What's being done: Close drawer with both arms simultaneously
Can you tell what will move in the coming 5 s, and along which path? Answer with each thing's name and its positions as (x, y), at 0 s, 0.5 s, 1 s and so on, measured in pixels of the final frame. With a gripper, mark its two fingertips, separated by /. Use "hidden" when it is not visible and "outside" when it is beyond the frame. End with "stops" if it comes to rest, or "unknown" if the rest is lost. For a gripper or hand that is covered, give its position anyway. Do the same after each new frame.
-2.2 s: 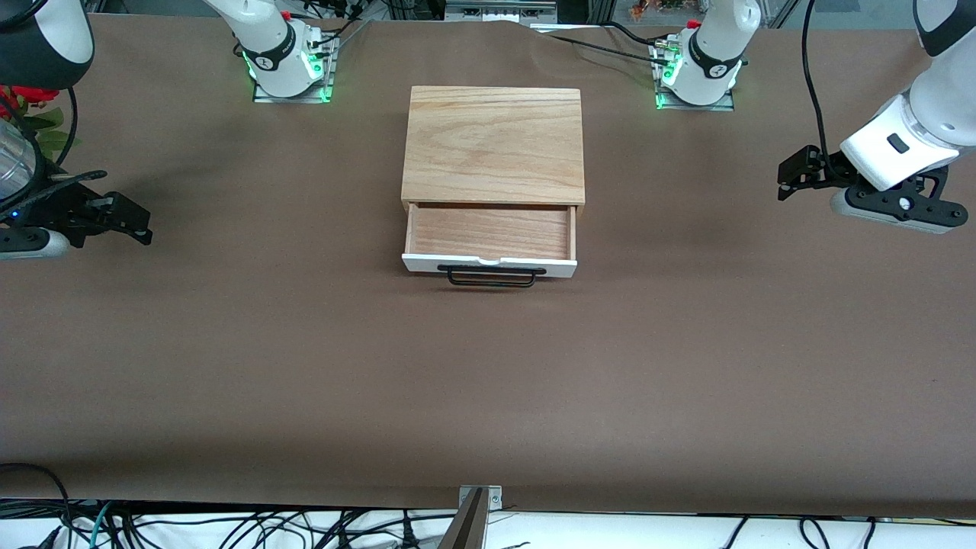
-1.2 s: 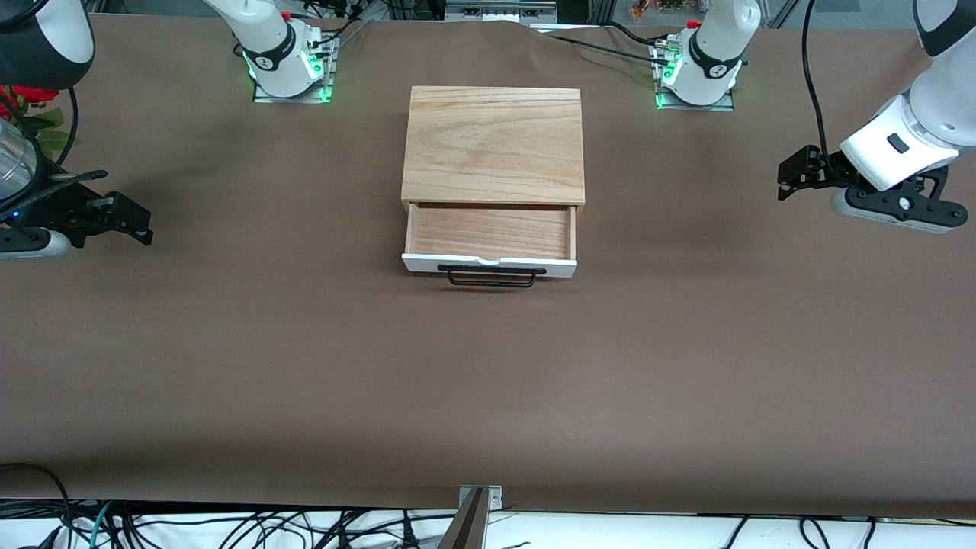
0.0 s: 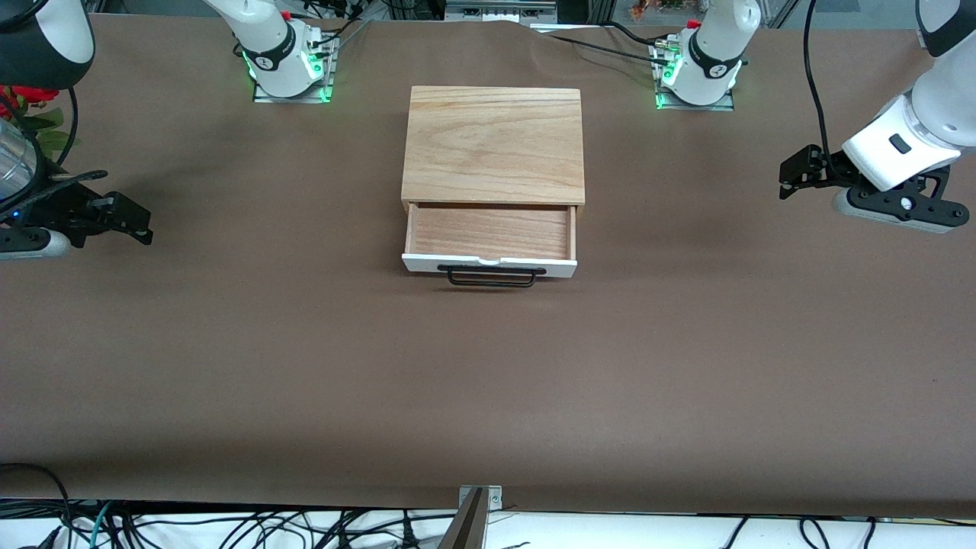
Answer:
robot's left gripper: (782, 194)/(842, 207) (777, 196)/(838, 209) (740, 211)/(795, 228) (657, 267)/(705, 285) (586, 297)/(627, 313) (537, 280)/(575, 295) (530, 271)/(566, 285) (528, 271)/(564, 284) (528, 271)/(564, 284) (528, 270)/(564, 283) (528, 262)/(564, 275)
robot's right gripper: (87, 243)/(148, 240) (92, 244)/(153, 241) (134, 264)/(194, 256) (226, 297)/(276, 286) (304, 310)/(351, 295) (358, 307)/(400, 292) (388, 306)/(429, 290) (396, 299)/(436, 282) (398, 289)/(437, 271) (399, 285)/(438, 267) (403, 279)/(442, 260)

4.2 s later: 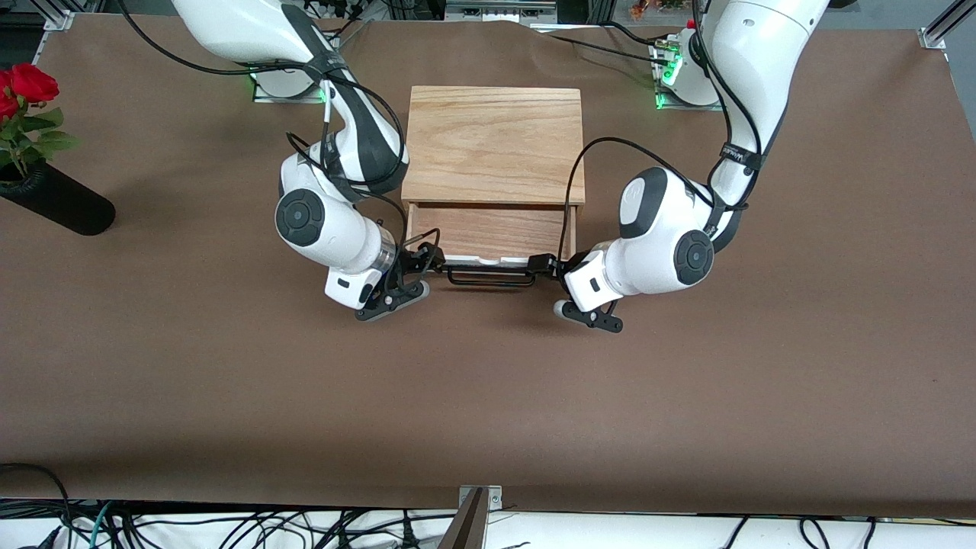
wooden drawer with white front: (491, 223) (491, 218) (492, 209) (493, 194) (493, 181) (493, 175) stops
robot's left gripper: (528, 271)/(564, 284) (528, 269)/(564, 282) (528, 255)/(563, 267) (528, 238)/(563, 252) (529, 224)/(563, 237) (531, 213)/(565, 227) (532, 212)/(566, 226) (535, 220)/(570, 236) (594, 266)/(637, 285) (710, 297)/(759, 320) (788, 256)/(850, 280)
robot's right gripper: (398, 287)/(438, 269) (399, 284)/(439, 266) (408, 272)/(447, 253) (414, 258)/(451, 238) (418, 245)/(455, 224) (419, 234)/(455, 212) (419, 232)/(455, 211) (418, 233)/(454, 212) (422, 246)/(459, 224) (397, 275)/(438, 254) (348, 303)/(393, 285)

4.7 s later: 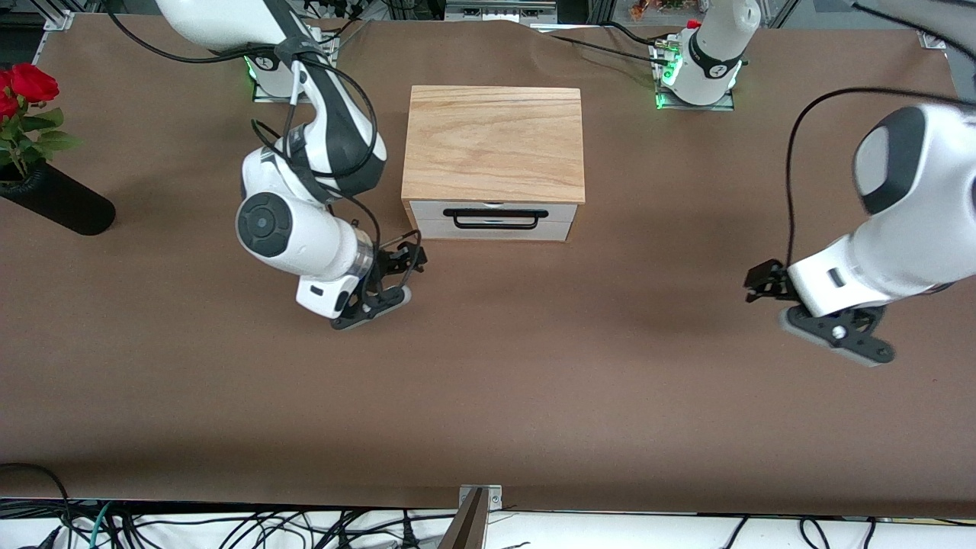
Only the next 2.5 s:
robot's left gripper: (751, 295)/(807, 319) (801, 221)/(866, 243) (822, 192)/(886, 208) stops
robot's right gripper: (376, 287)/(418, 269) (323, 312)/(370, 295) (162, 312)/(215, 307) (88, 263)/(150, 260) (96, 248)/(155, 252) (102, 247)/(160, 251)

